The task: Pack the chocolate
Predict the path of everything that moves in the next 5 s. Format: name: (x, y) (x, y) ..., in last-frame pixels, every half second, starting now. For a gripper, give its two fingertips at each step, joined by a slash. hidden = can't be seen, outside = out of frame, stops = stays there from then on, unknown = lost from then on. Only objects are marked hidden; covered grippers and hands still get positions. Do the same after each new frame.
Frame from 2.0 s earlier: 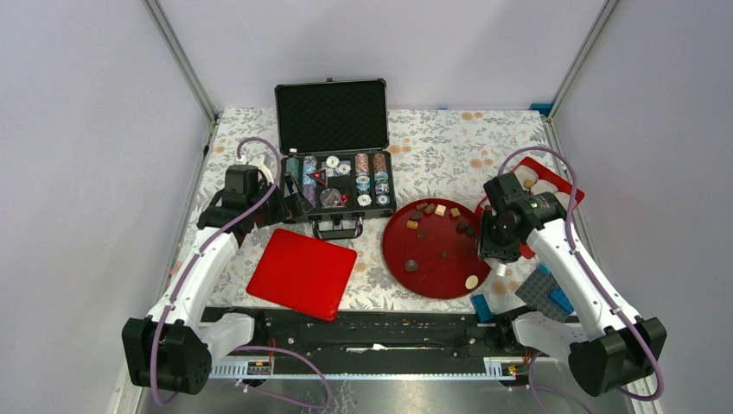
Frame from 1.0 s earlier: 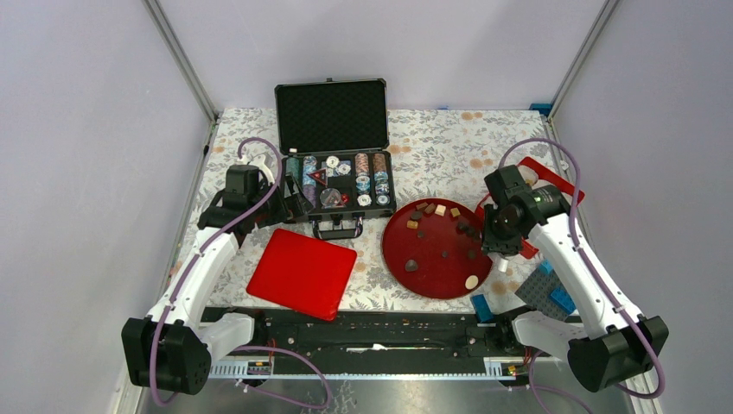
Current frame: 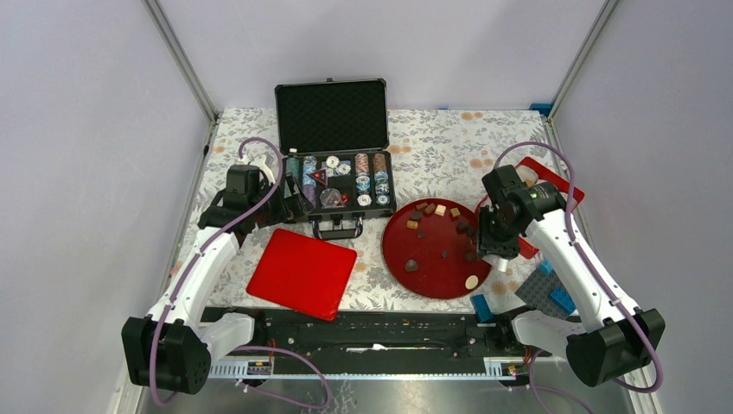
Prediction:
metal tongs with white handle: (490, 257) (486, 261) (482, 265) (480, 268) (479, 262) (499, 238) (515, 237) (514, 235) (514, 234) (505, 220) (486, 235)
dark round chocolate: (471, 256) (471, 256) (471, 256) hidden hidden hidden hidden hidden hidden (514, 226) hidden
robot's right gripper: (478, 258)/(493, 260) (474, 260)/(489, 262) (472, 264)/(485, 265) (470, 270)/(483, 269) (473, 265)/(481, 264) (481, 232)/(490, 232) (514, 233)/(522, 234) (510, 233)/(519, 234) (509, 232)/(520, 234) (509, 210)/(519, 212) (476, 237)/(485, 237)

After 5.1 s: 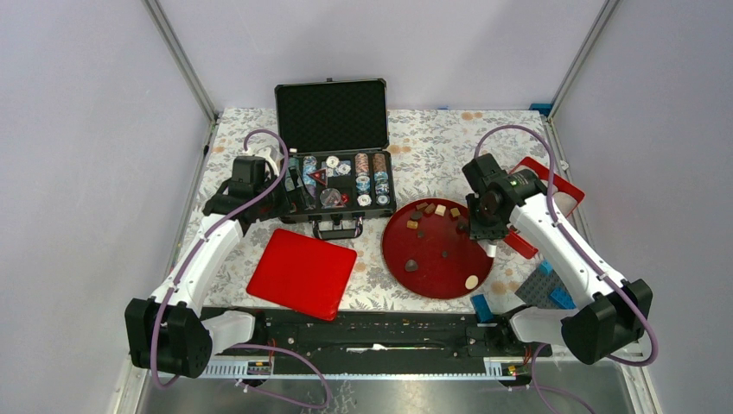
metal tongs with white handle: (482, 239) (475, 237) (473, 234) (472, 234) (486, 223) (529, 209) (528, 208) (527, 208) (528, 207) (521, 209) (467, 239)
robot's right gripper: (475, 241)/(485, 241) (468, 236)/(479, 236) (464, 234)/(478, 233) (464, 233)/(475, 233) (474, 218)/(485, 218) (525, 212)/(535, 215) (523, 217)/(533, 220) (521, 216)/(531, 219) (520, 216)/(532, 220) (510, 199)/(516, 200) (455, 237)/(462, 236)

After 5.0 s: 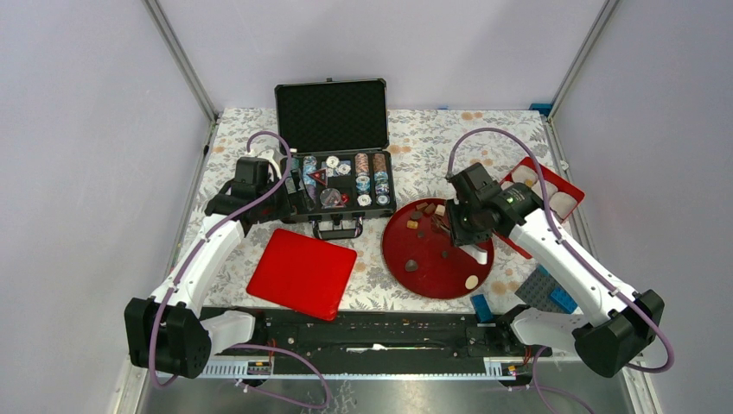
metal tongs with white handle: (463, 241) (449, 248) (441, 254) (441, 257) (450, 251) (505, 224) (539, 200) (542, 198) (542, 195) (543, 194) (524, 208)
robot's right gripper: (452, 244)/(461, 242) (437, 249)/(449, 247) (433, 255)/(445, 251) (434, 255)/(444, 252) (443, 245)/(452, 242) (503, 214)/(513, 216) (535, 204)/(544, 207) (536, 206)/(545, 210) (537, 199)/(546, 203) (538, 199)/(545, 202) (524, 198)/(530, 200)

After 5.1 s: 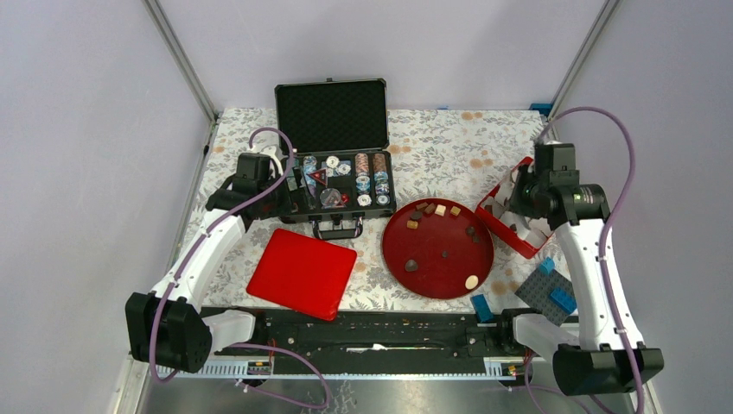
metal tongs with white handle: (519, 212) (480, 250) (462, 267) (451, 273) (442, 274) (436, 272) (441, 262) (476, 233) (532, 206) (551, 202) (556, 203)
robot's right gripper: (510, 205)/(516, 207) (467, 252)/(473, 252) (452, 275)/(459, 273) (445, 283)/(453, 279) (439, 282)/(450, 275) (428, 276)/(440, 267) (429, 268)/(439, 261) (463, 228)/(476, 226) (525, 207)/(538, 211) (549, 202)/(560, 207) (549, 206)/(560, 212)

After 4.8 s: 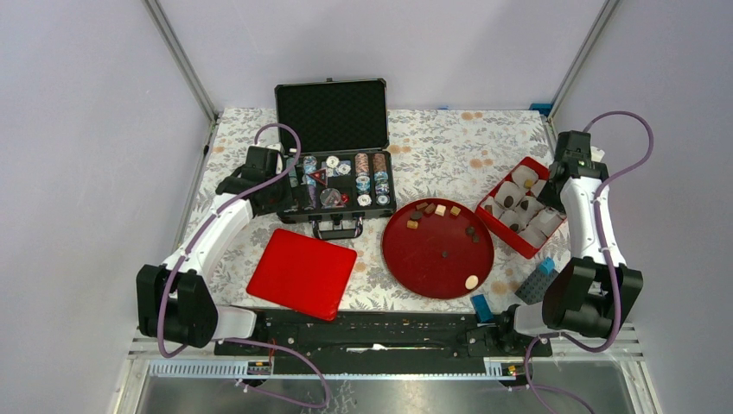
metal tongs with white handle: (558, 202) (555, 204) (556, 203) (561, 196) (501, 213) (475, 236) (462, 233) (458, 234) (453, 240) (452, 239) (463, 236)
robot's right gripper: (550, 206)/(562, 212) (547, 208)/(558, 213) (546, 207)/(560, 214) (555, 192)/(560, 195) (488, 214)/(494, 215) (467, 235)/(474, 237) (454, 233)/(467, 236) (450, 231)/(465, 235) (448, 235)/(459, 237) (446, 233)/(456, 235) (455, 229)/(466, 232)

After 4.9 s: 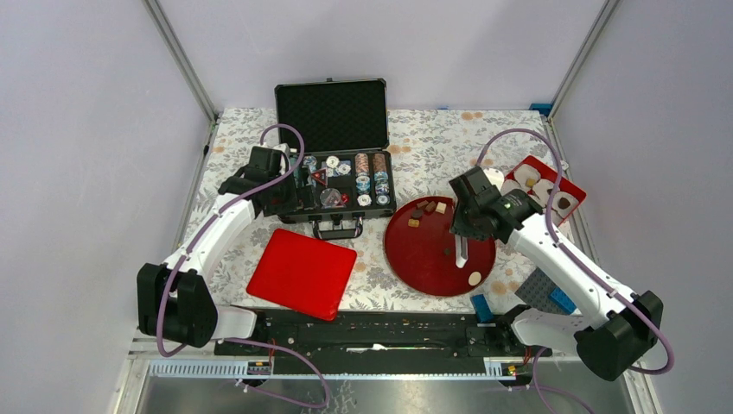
metal tongs with white handle: (460, 237) (483, 230) (515, 231) (538, 233) (538, 233) (542, 225) (516, 206) (462, 174) (434, 163) (429, 164) (428, 165)
robot's left gripper: (287, 210)/(318, 203) (288, 208)/(319, 201) (288, 208)/(319, 201) (289, 208)/(319, 202) (289, 208)/(319, 202) (289, 208)/(320, 203) (290, 208)/(321, 202) (286, 203)/(317, 198) (277, 210)/(310, 204) (275, 214)/(308, 206) (257, 233)/(287, 216)
robot's right gripper: (454, 230)/(465, 233) (491, 214)/(502, 218) (532, 227)/(542, 232) (532, 230)/(542, 235) (531, 231)/(543, 236) (535, 231)/(542, 234) (515, 194)/(522, 197) (450, 164)/(456, 165) (437, 149)/(443, 151) (420, 134)/(444, 141) (413, 168)/(443, 172)

